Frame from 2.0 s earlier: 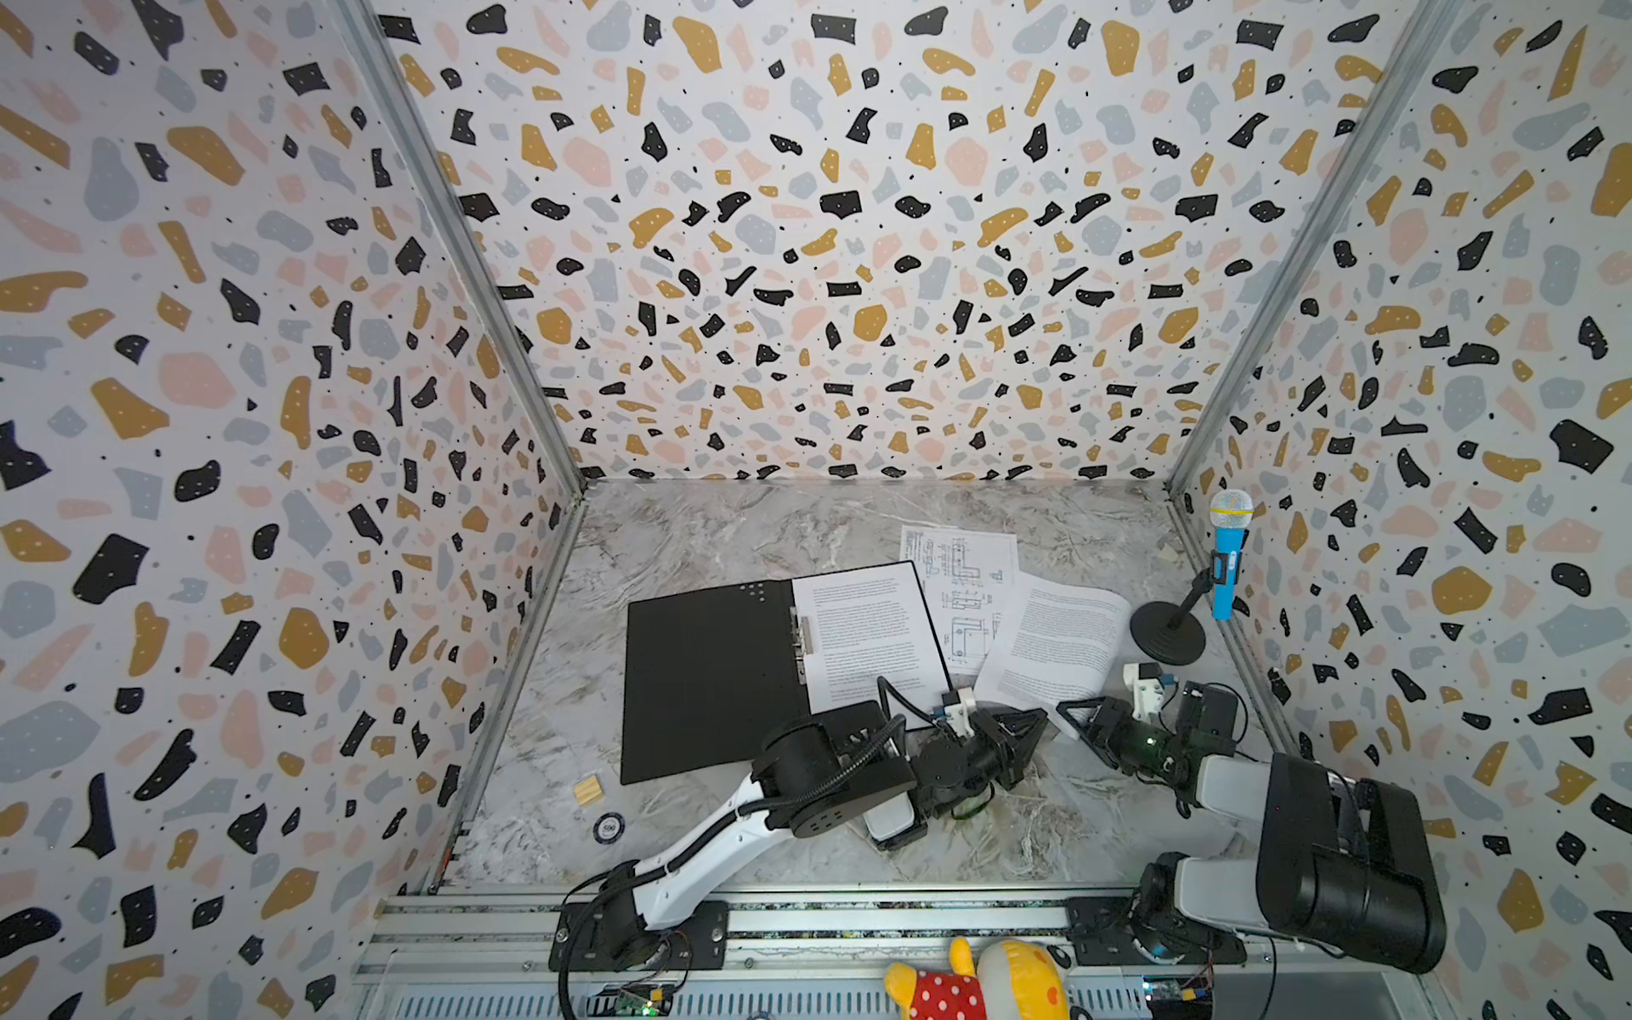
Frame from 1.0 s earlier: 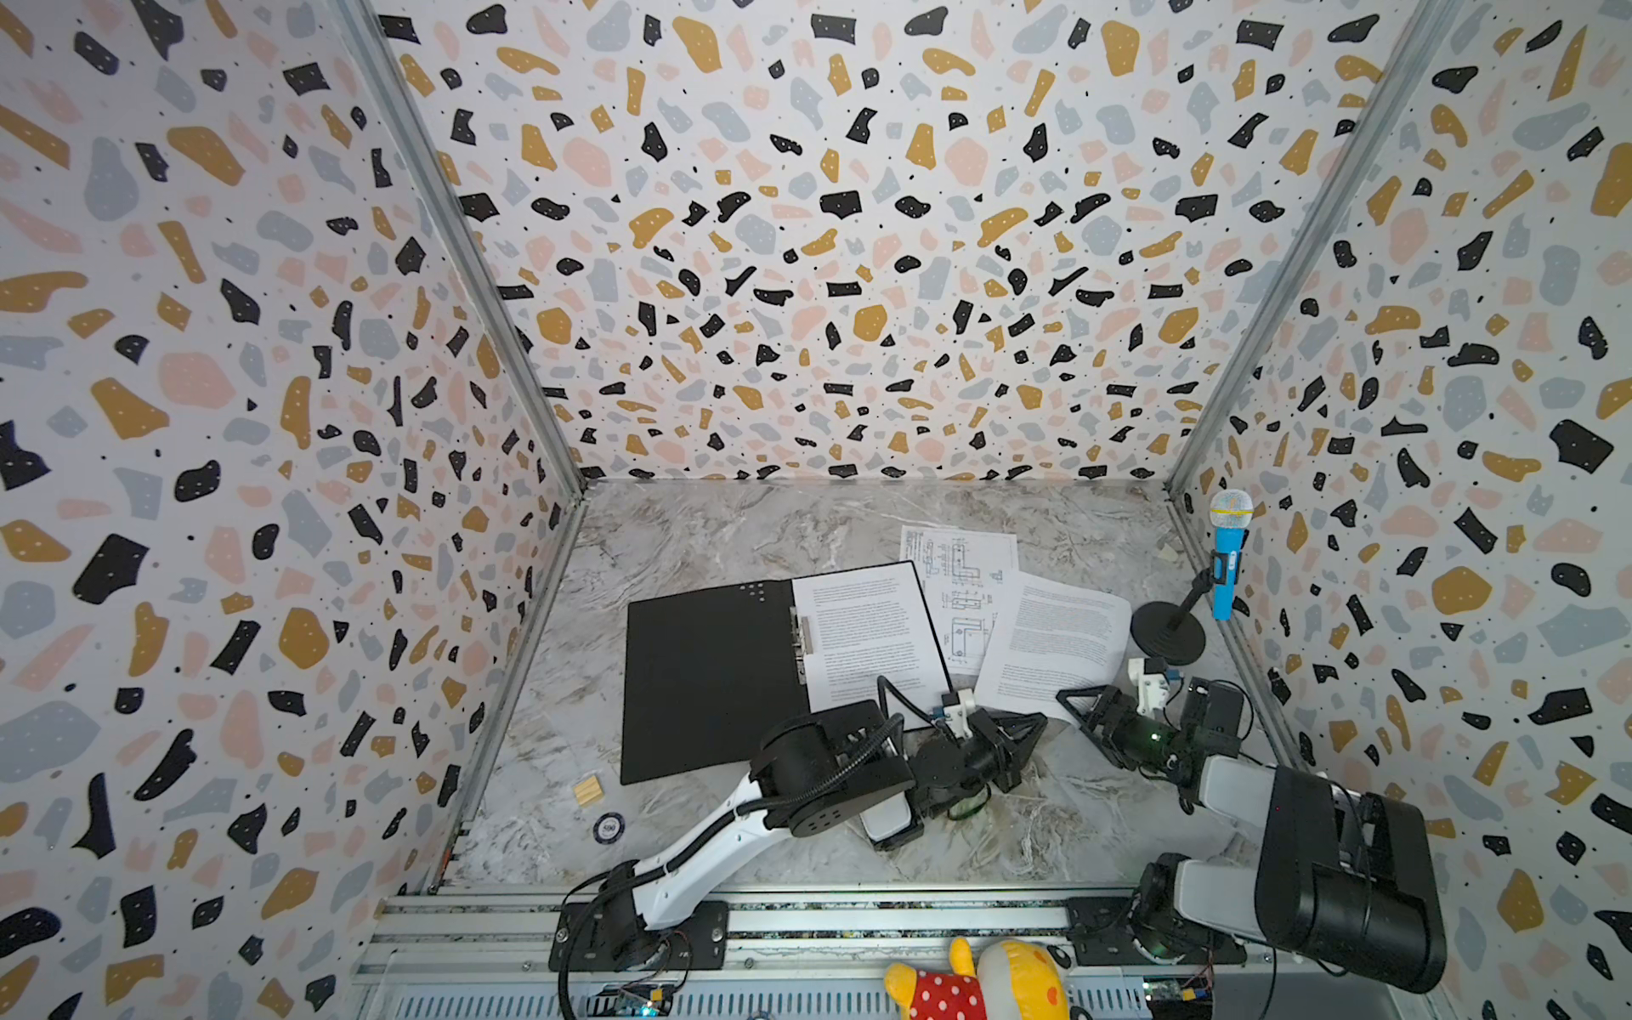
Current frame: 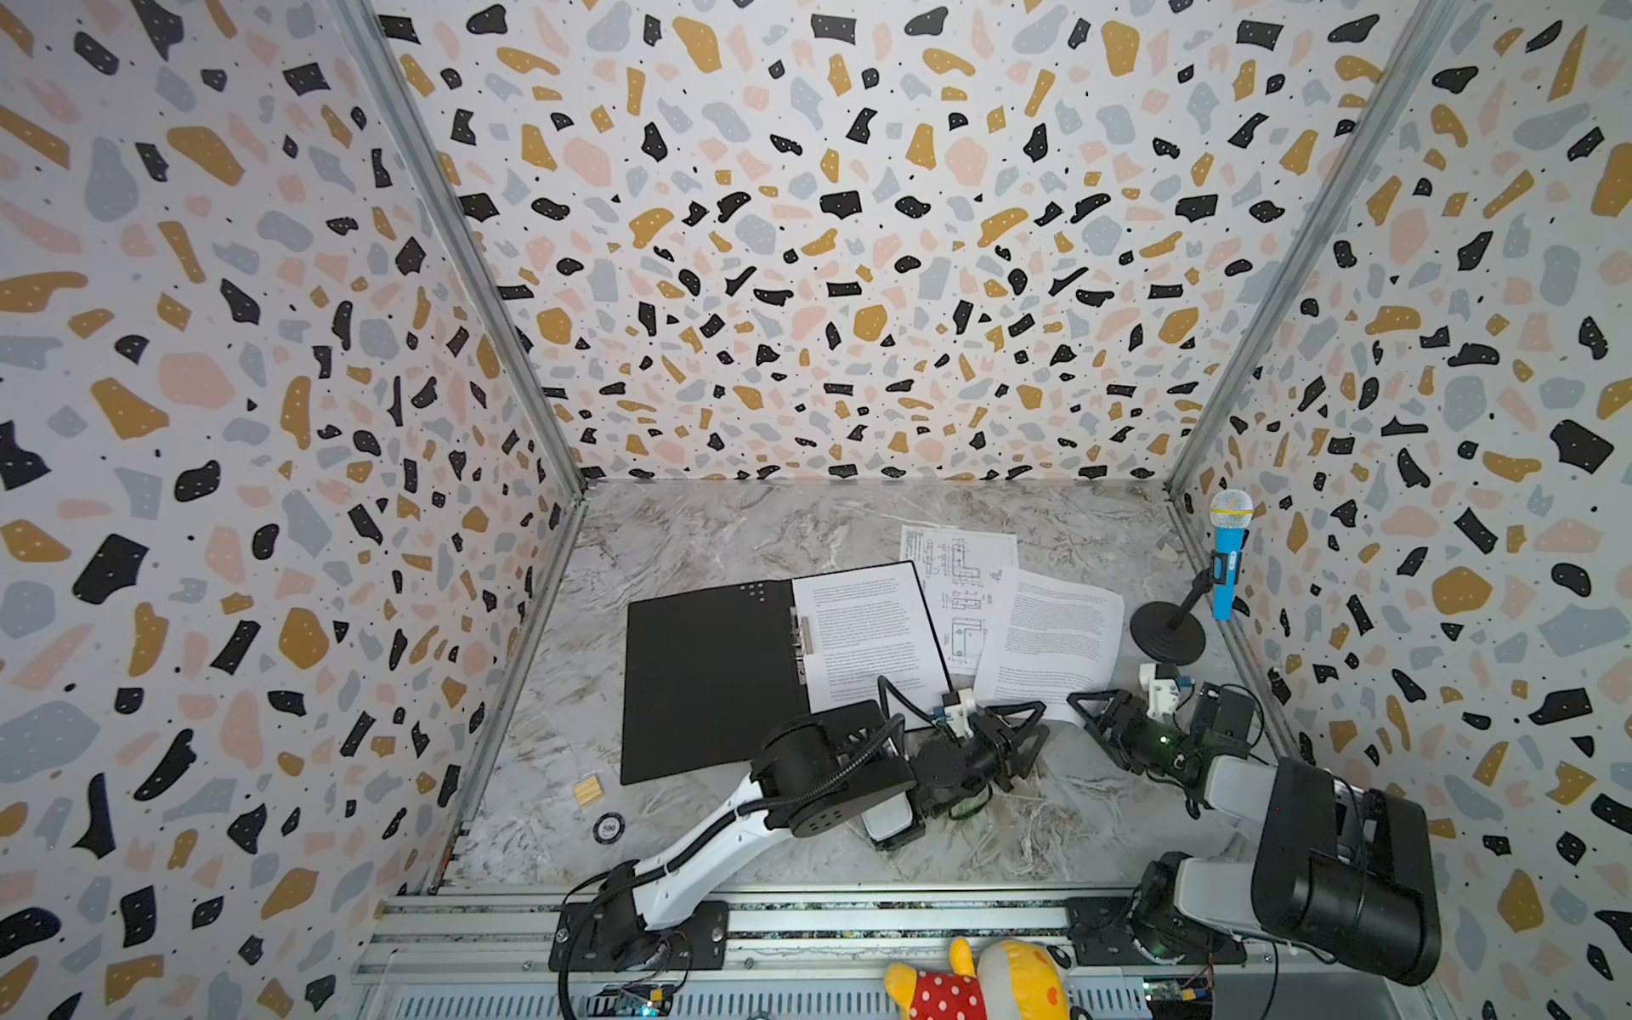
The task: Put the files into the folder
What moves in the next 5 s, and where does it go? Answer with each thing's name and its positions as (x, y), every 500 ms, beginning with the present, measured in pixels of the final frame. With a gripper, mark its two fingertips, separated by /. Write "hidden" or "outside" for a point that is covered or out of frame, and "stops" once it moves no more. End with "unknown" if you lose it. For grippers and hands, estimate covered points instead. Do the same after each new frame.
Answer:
white sheet with printed text: (1053, 643) (1053, 640) (1051, 638) (1051, 642) (1051, 647) (1051, 652) (1044, 648) (1050, 571) (941, 561) (917, 602) (898, 640)
robot's left gripper: (1046, 729)/(1042, 708) (1053, 715)/(1050, 698) (1057, 705)/(1056, 700) (1057, 701)/(1057, 701) (1053, 709)/(1053, 709) (1047, 721)/(1047, 721) (1058, 737)/(1053, 702) (1043, 751)/(1049, 709) (953, 695)/(962, 666) (813, 657)/(835, 628) (777, 665)/(805, 634)
robot's right gripper: (1073, 697)/(1085, 718) (1073, 697)/(1084, 718) (1073, 698)/(1085, 718) (1073, 694)/(1088, 719) (1090, 686)/(1101, 714) (1098, 674)/(1104, 690) (1092, 654)/(1092, 654) (1050, 555)/(1051, 555) (947, 517)/(947, 517) (947, 618)/(947, 618) (939, 637)/(939, 637)

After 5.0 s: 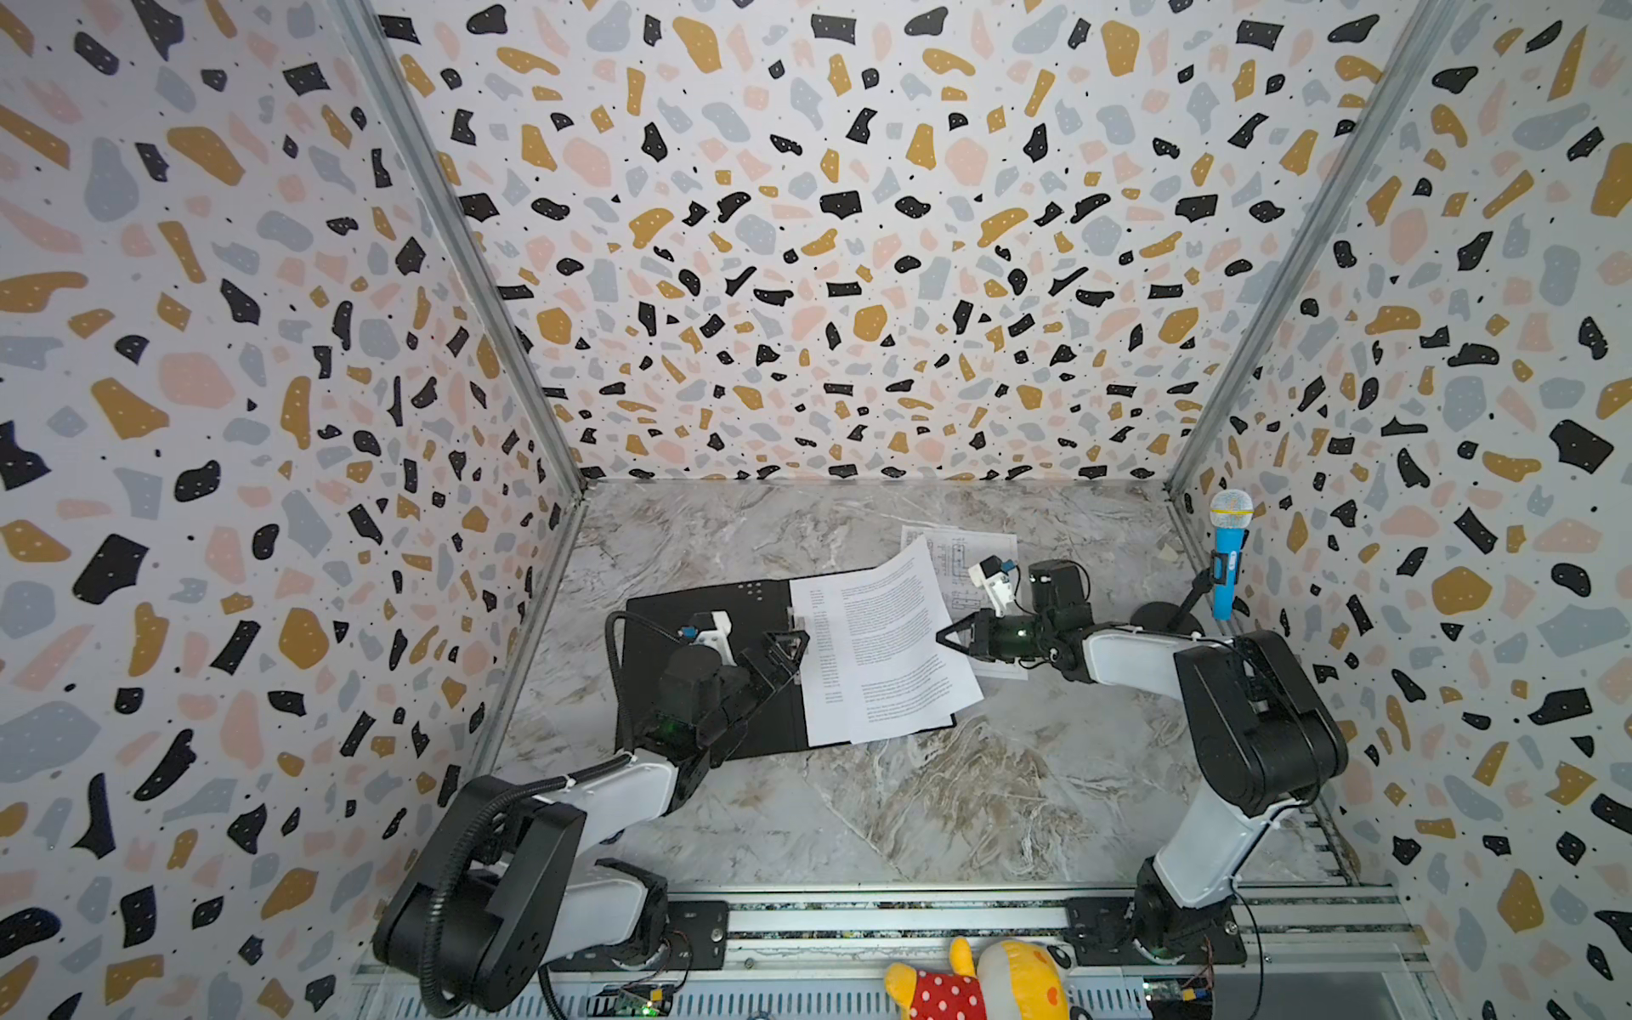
white sheet with technical drawings: (964, 599) (964, 599) (964, 599) (964, 599) (964, 599) (964, 599) (964, 599) (981, 611) (1009, 632) (1028, 653) (1031, 655)
robot's left gripper: (777, 665)/(805, 635) (765, 675)/(795, 644) (767, 678)/(797, 647) (768, 676)/(797, 644) (768, 675)/(797, 644) (769, 678)/(797, 647) (767, 662)/(796, 633) (771, 656)/(801, 627) (798, 647)/(830, 620) (847, 631)/(883, 609) (928, 582)/(971, 572)
robot's right gripper: (937, 637)/(937, 637) (920, 644)/(920, 644) (912, 644)/(912, 644) (911, 644)/(911, 644) (908, 645)/(910, 646) (908, 643)/(932, 654) (948, 605)/(986, 611) (951, 608)/(990, 614) (991, 635)/(1029, 645) (1007, 665)/(1047, 678) (1058, 642)/(1101, 662)

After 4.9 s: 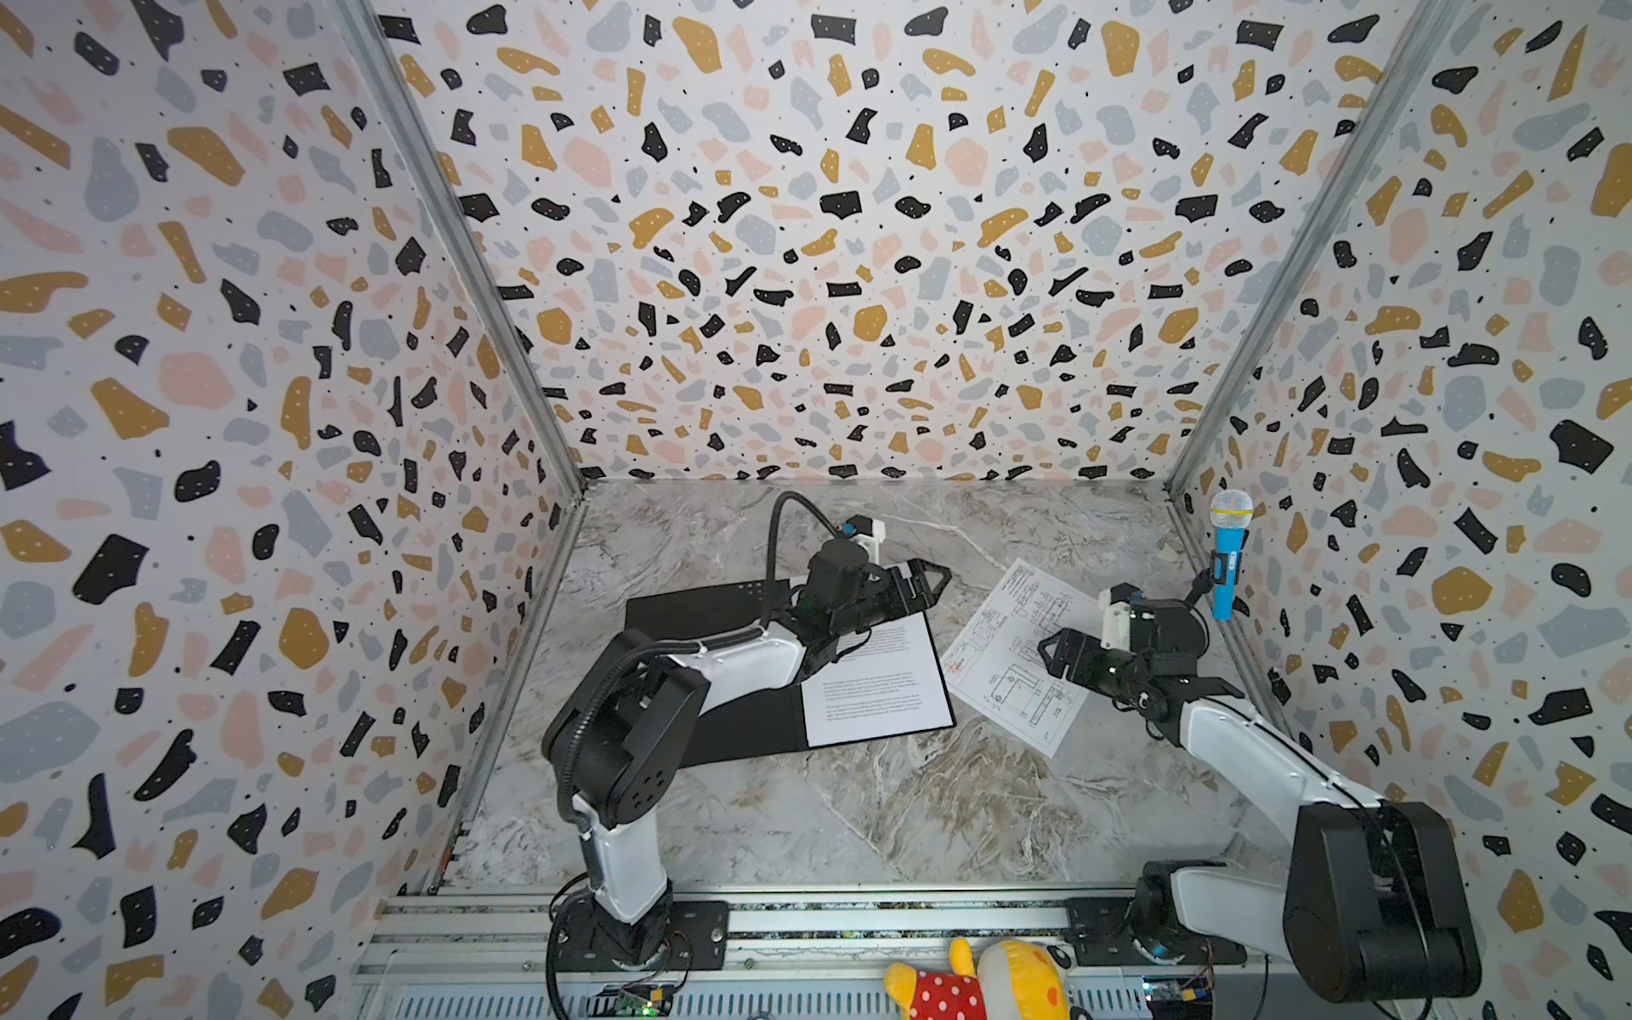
robot's left gripper: (907, 589)/(948, 575) (954, 605)/(1003, 604) (959, 605)/(1011, 611) (961, 614)/(1013, 622) (969, 622)/(1021, 633) (983, 631)/(1033, 643) (995, 641)/(1043, 648) (998, 645)/(1044, 649) (1005, 654)/(1046, 659) (1014, 664)/(1057, 672) (1018, 670)/(1063, 680)
robot's right gripper: (1038, 645)/(1081, 661) (1087, 661)/(1134, 691) (1088, 670)/(1132, 702) (1081, 672)/(1118, 703) (1075, 669)/(1108, 699) (1065, 659)/(1096, 688) (1060, 656)/(1089, 684) (1053, 658)/(1078, 687) (1055, 657)/(1076, 688) (1057, 659)/(1075, 688) (1064, 669)/(1078, 690)

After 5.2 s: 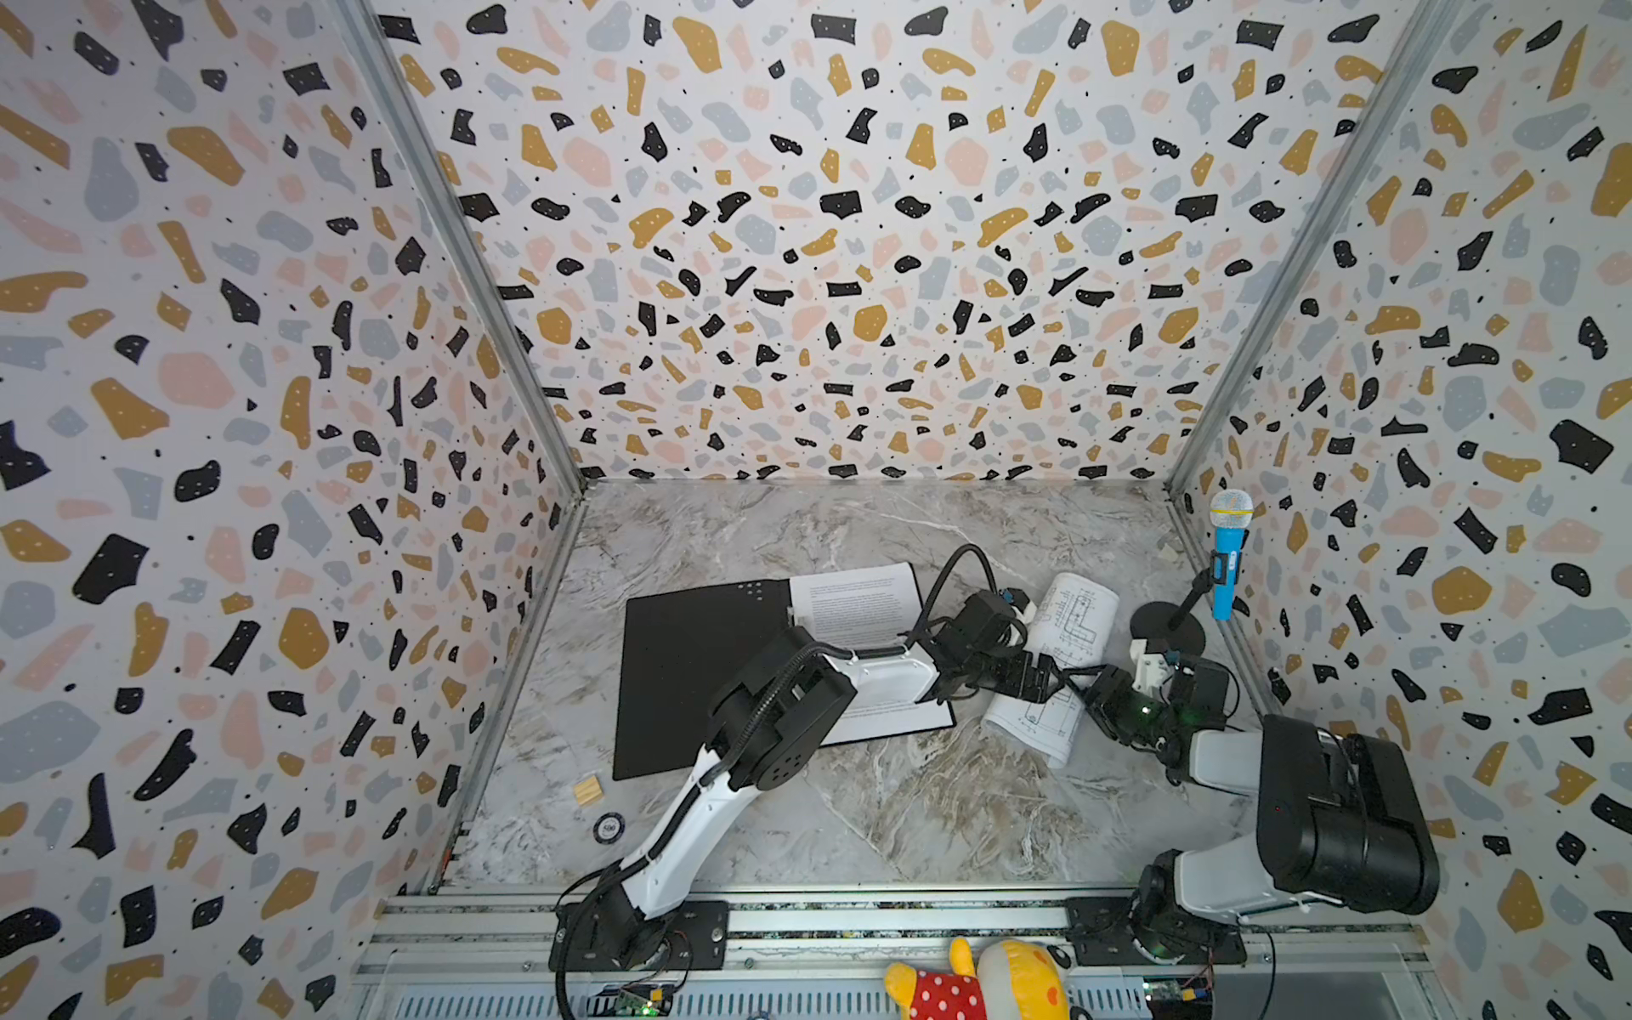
robot's left gripper: (1020, 672)/(1066, 683) (1018, 671)/(1066, 682) (1000, 684)/(1051, 692) (1025, 757)/(1065, 747) (1046, 788)/(1075, 761) (1066, 771)/(1079, 738) (1061, 762)/(1065, 745) (1061, 753)/(1062, 748) (1060, 746)/(1060, 746) stops
robot's right gripper: (1066, 672)/(1079, 691) (1076, 681)/(1085, 696) (1084, 687)/(1093, 703) (1083, 689)/(1093, 704) (1083, 691)/(1093, 707) (1083, 692)/(1093, 707) (1084, 693)/(1095, 710) (1089, 695)/(1100, 712) (1098, 683)/(1116, 716) (1104, 688)/(1118, 719) (1112, 691)/(1114, 697)

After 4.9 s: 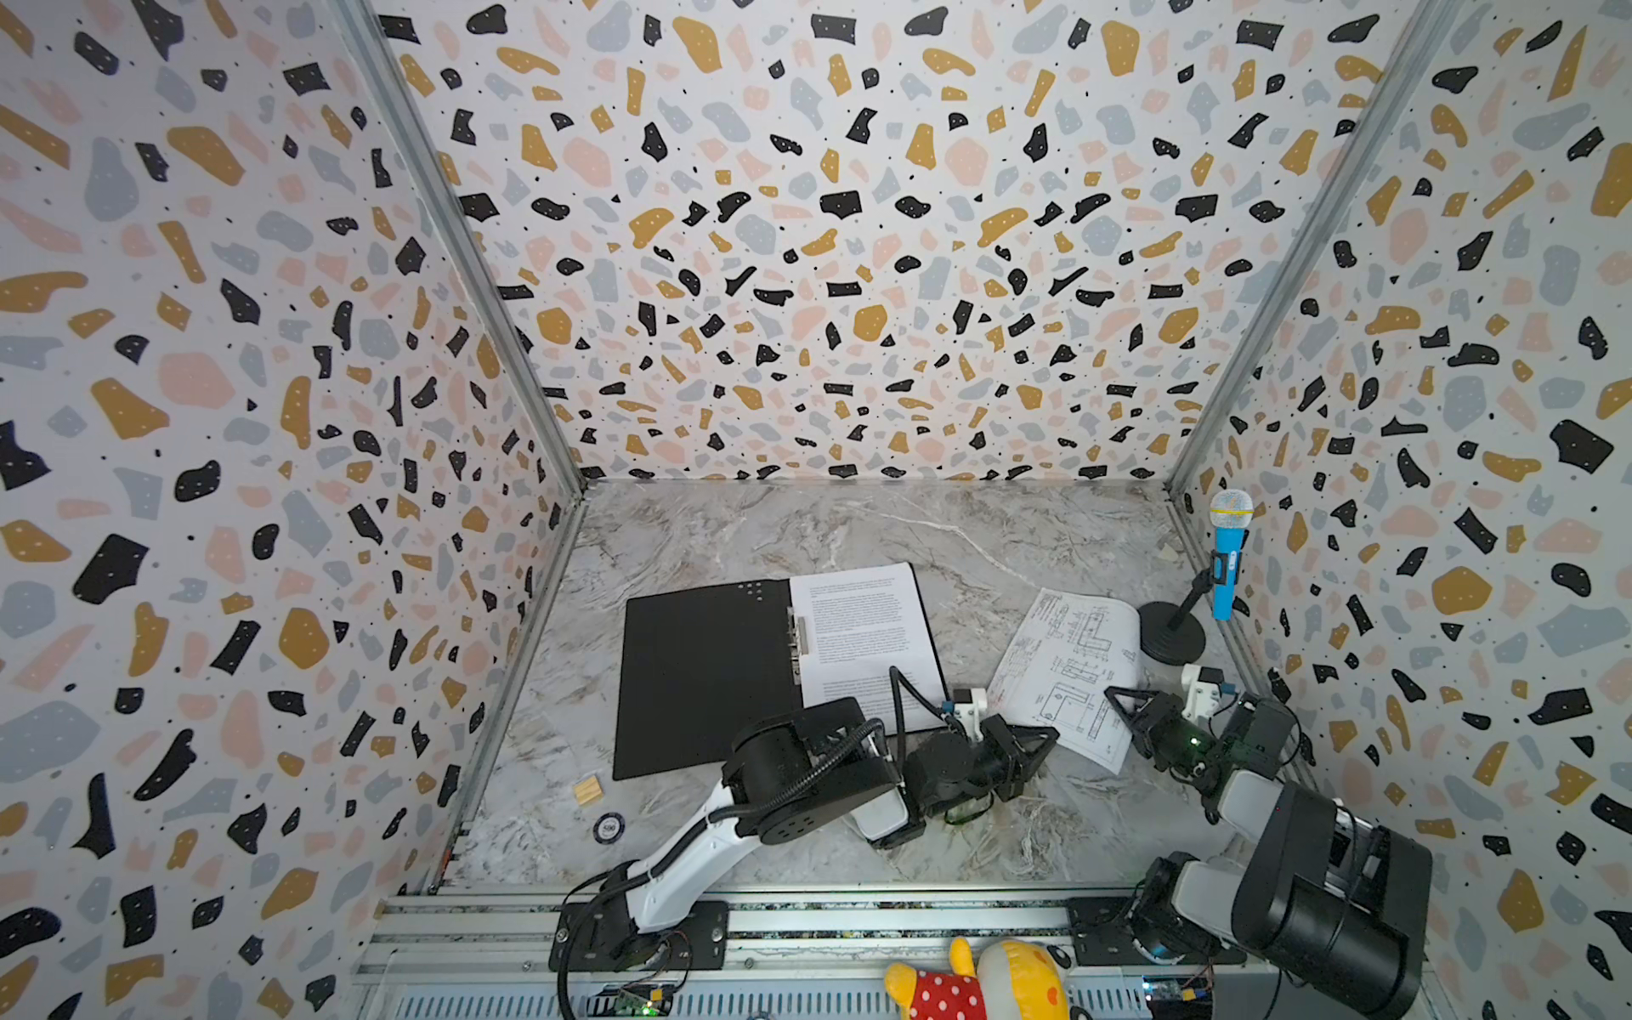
white sheet with technical drawings: (1063, 676) (1055, 640) (1051, 571) (946, 490) (903, 599) (900, 645) (879, 645) (871, 647) stops
robot's left gripper: (1059, 734)/(1059, 734) (1064, 749)/(1067, 731) (1082, 717)/(1089, 699) (876, 632)/(899, 614) (741, 654)/(775, 622) (739, 664)/(776, 633) (742, 672)/(779, 641) (747, 669)/(783, 639) (747, 669)/(784, 640) (750, 667)/(786, 637) (768, 629)/(803, 601)
robot's right gripper: (1110, 690)/(1115, 702) (1099, 629)/(1099, 629) (1056, 564)/(1056, 564) (936, 464)/(936, 464) (956, 573)/(956, 574) (946, 625)/(946, 626) (929, 626)/(929, 626) (923, 634)/(923, 634) (920, 635)/(920, 636) (916, 628)/(929, 644) (929, 620)/(954, 644)

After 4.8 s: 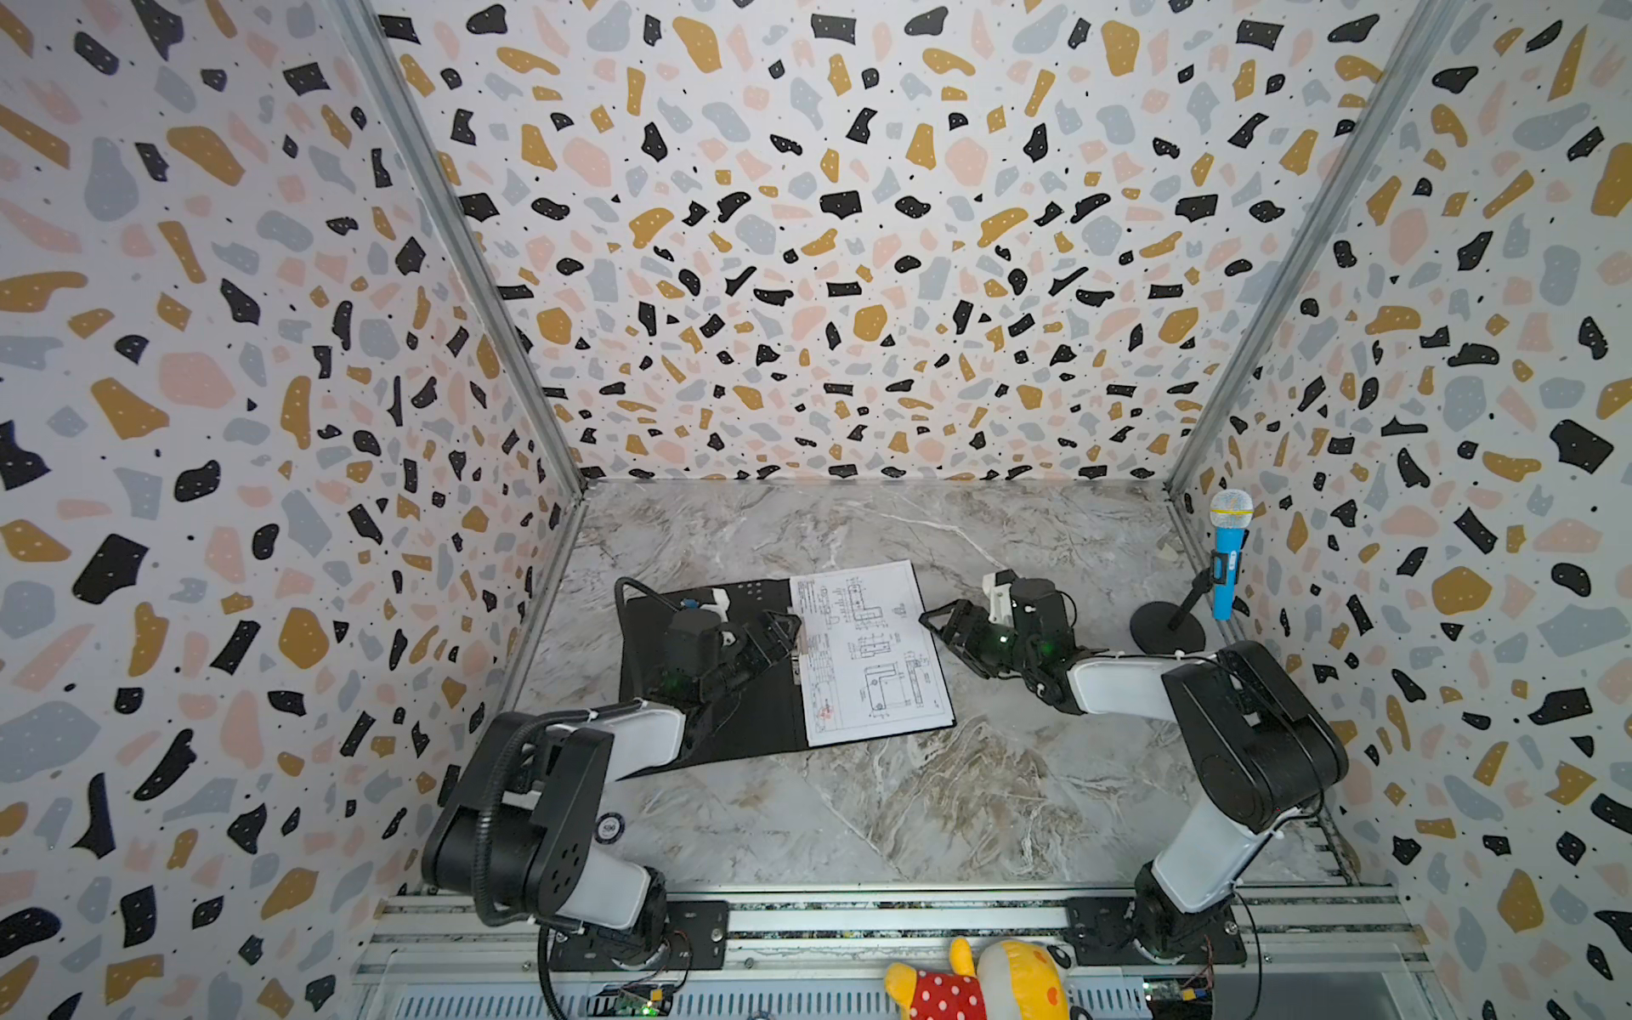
robot's left gripper: (761, 648)/(795, 619) (779, 604)/(812, 578) (787, 607)/(818, 581) (788, 611)/(817, 584) (791, 609)/(816, 581) (783, 606)/(807, 579) (766, 623)/(788, 605) (779, 632)/(789, 625) (790, 632)/(794, 629) stops
robot's right gripper: (922, 617)/(945, 641) (942, 617)/(970, 636) (947, 629)/(974, 644) (940, 630)/(965, 644) (936, 628)/(960, 641) (931, 627)/(955, 640) (891, 624)/(914, 637) (899, 620)/(921, 634) (905, 620)/(927, 635) (866, 623)/(876, 638) (816, 639)/(823, 653)

